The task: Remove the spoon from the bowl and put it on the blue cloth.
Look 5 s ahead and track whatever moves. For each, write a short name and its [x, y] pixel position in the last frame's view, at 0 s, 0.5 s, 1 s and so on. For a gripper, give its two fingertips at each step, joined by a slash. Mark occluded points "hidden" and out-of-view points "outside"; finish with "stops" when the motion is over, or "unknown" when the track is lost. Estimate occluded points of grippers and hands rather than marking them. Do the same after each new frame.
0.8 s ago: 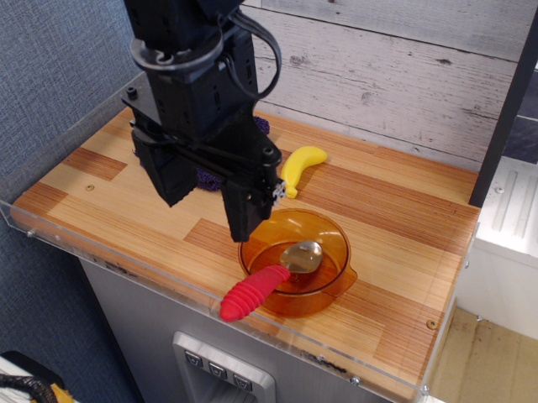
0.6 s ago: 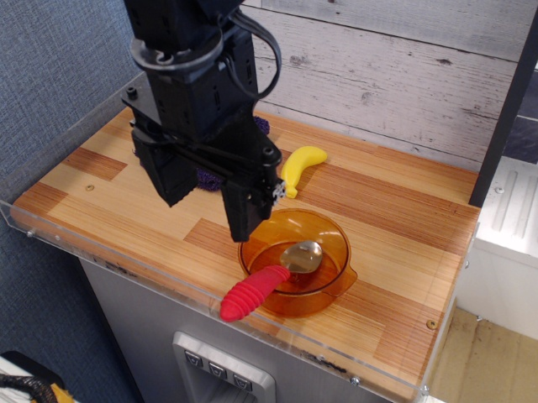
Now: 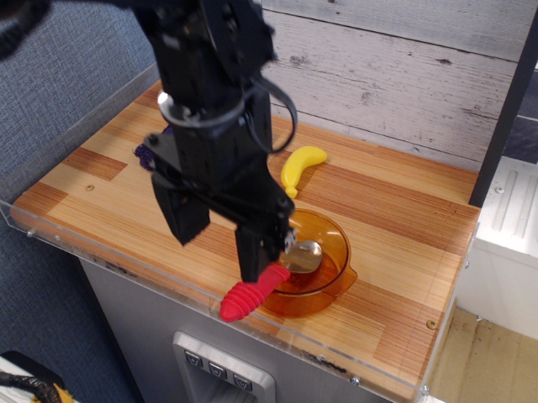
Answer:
red-handled metal spoon: [271, 280] [271, 280] [271, 280] [269, 279] [269, 253] [230, 198] [198, 160] [173, 154] [175, 158] [175, 161] [174, 163]
black robot gripper: [187, 241]/[251, 280] [208, 285]/[267, 326] [211, 304]/[268, 344] [215, 307]/[252, 332] [214, 284]/[247, 306] [178, 230]/[213, 247] [150, 195]/[186, 207] [133, 187]/[164, 199] [136, 194]/[163, 205] [131, 191]/[162, 203] [120, 181]/[159, 194]

